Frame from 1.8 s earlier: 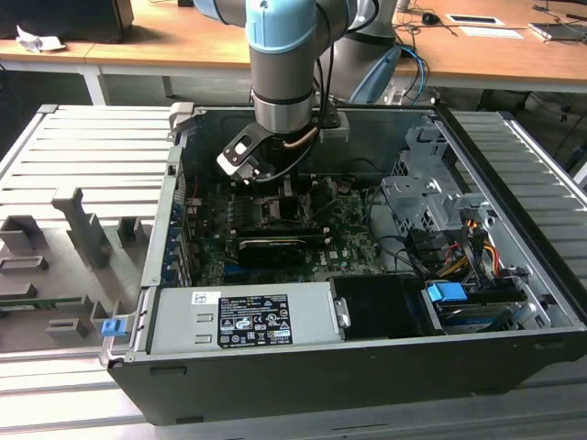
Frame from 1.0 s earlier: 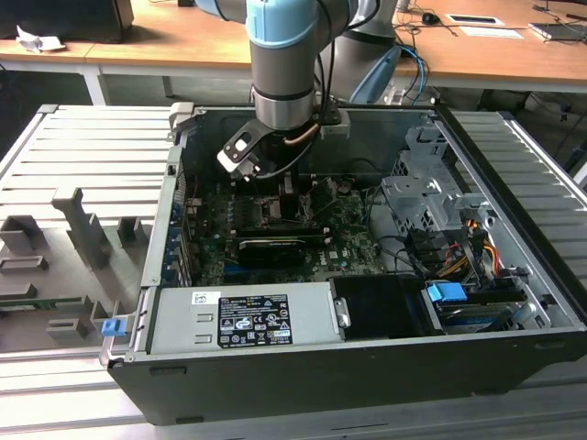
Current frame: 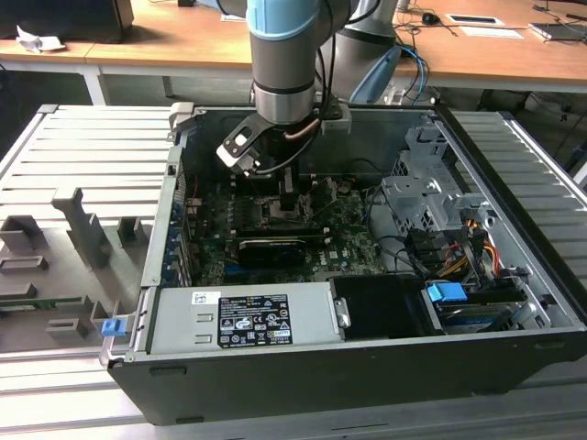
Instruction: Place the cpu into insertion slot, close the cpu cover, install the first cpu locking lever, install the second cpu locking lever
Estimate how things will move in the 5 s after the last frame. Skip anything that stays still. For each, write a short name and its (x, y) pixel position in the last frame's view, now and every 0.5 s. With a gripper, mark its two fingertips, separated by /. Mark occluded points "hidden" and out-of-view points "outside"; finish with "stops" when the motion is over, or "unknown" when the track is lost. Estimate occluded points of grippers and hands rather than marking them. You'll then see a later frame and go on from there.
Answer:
gripper: (288, 214)/(287, 206) (287, 208)/(287, 208) (287, 207)/(287, 207) (290, 207)/(290, 207) (291, 207)/(291, 207) (291, 206)/(291, 206) (292, 201)/(292, 201) (294, 199)/(294, 199) (295, 195)/(295, 195) (296, 185)/(296, 185) (298, 179)/(298, 179)

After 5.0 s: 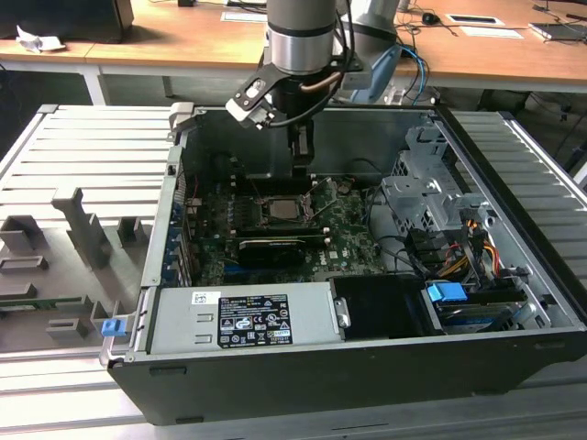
gripper: (298, 179)/(298, 179) (312, 178)/(312, 178) (324, 178)/(324, 178) (325, 180)/(325, 180) (331, 184)/(331, 184) (338, 185)/(338, 185) (342, 186)/(342, 185) (346, 187)/(346, 186) (347, 190)/(347, 190) (341, 192)/(341, 191) (329, 192)/(329, 192)

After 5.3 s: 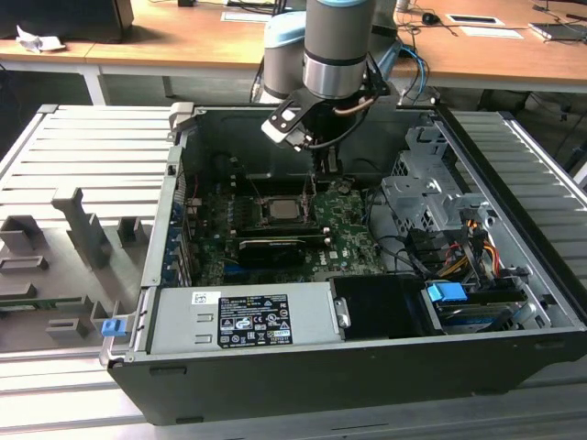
metal CPU cover frame: (306, 194) (285, 209) stops
gripper: (322, 192)/(322, 192) (309, 194)/(309, 194) (304, 199)/(303, 199) (294, 200)/(294, 200) (289, 201)/(289, 200) (286, 201)/(286, 200) (286, 200)/(285, 200) (286, 198)/(286, 198) (286, 192)/(286, 192) (287, 178)/(287, 178) (287, 177)/(287, 177)

